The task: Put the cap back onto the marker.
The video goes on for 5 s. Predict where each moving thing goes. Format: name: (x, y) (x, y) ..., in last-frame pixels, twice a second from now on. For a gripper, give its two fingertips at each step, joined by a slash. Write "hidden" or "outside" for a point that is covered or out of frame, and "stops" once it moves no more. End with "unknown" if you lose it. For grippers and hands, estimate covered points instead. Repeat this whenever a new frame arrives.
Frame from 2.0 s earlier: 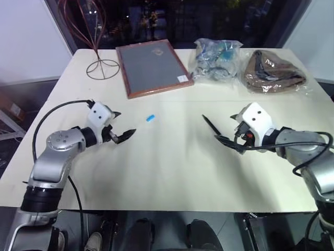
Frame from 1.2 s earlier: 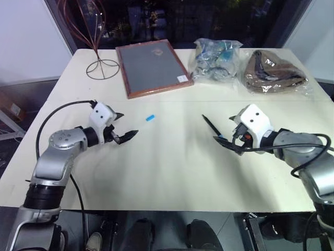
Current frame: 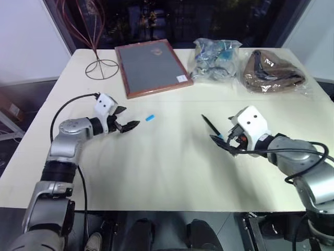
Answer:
blue marker cap: (148, 119) (148, 119) (148, 119) (148, 119) (147, 117) (147, 117) (149, 123) (148, 127) (147, 125) (148, 126) (154, 128)
left gripper: (127, 108)/(140, 121) (134, 111)/(145, 123) (142, 112)/(153, 125) (141, 110)/(152, 124) (146, 113)/(150, 119) (146, 116)/(148, 119) (150, 120)/(152, 124) (149, 125)/(151, 129) (147, 123)/(149, 127) (149, 124)/(151, 128) (155, 126)/(157, 131)
right gripper: (228, 118)/(209, 135) (235, 118)/(213, 133) (240, 122)/(216, 136) (239, 123)/(216, 135) (239, 124)/(216, 134) (237, 124)/(214, 134) (231, 125)/(210, 134) (223, 124)/(208, 130) (218, 126)/(206, 131) (216, 129)/(213, 132) (215, 128)/(213, 132)

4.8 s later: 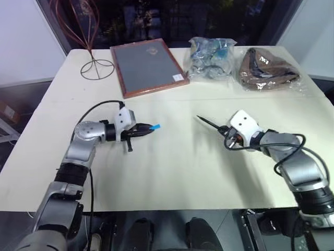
blue marker cap: (152, 128) (157, 129) (158, 131) (158, 131) (158, 132) (158, 133) (158, 135) (157, 136) stops
black marker: (215, 126) (202, 132) (195, 134) (193, 134) (190, 136) (189, 137) (191, 138) (192, 139) (191, 140) (189, 140) (187, 140)
left gripper: (153, 125)/(154, 130) (159, 126)/(160, 131) (161, 128)/(161, 133) (161, 129)/(161, 134) (161, 130)/(161, 135) (161, 131)/(161, 136) (161, 133)/(161, 137) (160, 134)/(160, 138) stops
right gripper: (220, 127)/(218, 130) (207, 131)/(206, 135) (201, 132)/(200, 136) (199, 132)/(198, 137) (197, 134)/(196, 138) (196, 135)/(195, 140) (198, 136)/(197, 140) (199, 137)/(198, 142) (198, 138)/(197, 143) (197, 139)/(196, 143) (195, 139)/(194, 143)

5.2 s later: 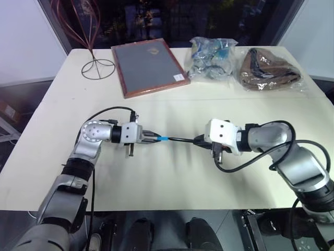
blue marker cap: (159, 139) (160, 139) (160, 142) (159, 143) (159, 143) (159, 143) (159, 143) (160, 143) (156, 144) (158, 141) (176, 130)
black marker: (186, 140) (186, 143) (186, 145) (185, 147) (185, 147) (184, 147) (184, 147) (183, 147) (179, 148) (181, 145) (198, 138)
left gripper: (162, 136)/(161, 141) (163, 137)/(163, 142) (163, 140)/(162, 144) (162, 141)/(161, 145) (162, 141)/(162, 145) (162, 141)/(161, 146) (162, 141)/(161, 146) (162, 141)/(162, 146) (164, 140)/(163, 147) (163, 134)/(163, 148) (155, 123)/(159, 146)
right gripper: (194, 139)/(193, 143) (194, 142)/(193, 146) (194, 145)/(193, 149) (192, 146)/(191, 150) (192, 146)/(191, 151) (192, 147)/(191, 151) (191, 147)/(190, 151) (190, 146)/(189, 151) (187, 147)/(186, 151) (189, 145)/(188, 149) (205, 138)/(203, 142)

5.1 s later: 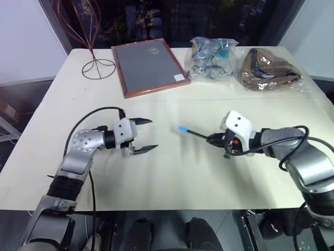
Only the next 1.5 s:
blue marker cap: (180, 128) (235, 120) (240, 127) (243, 128)
black marker: (201, 136) (245, 136) (247, 145) (250, 146)
left gripper: (153, 121)/(159, 145) (149, 124)/(160, 142) (150, 124)/(162, 141) (159, 123)/(168, 143)
right gripper: (208, 137)/(206, 141) (249, 138)/(246, 140) (251, 149)/(246, 151) (268, 139)/(245, 151)

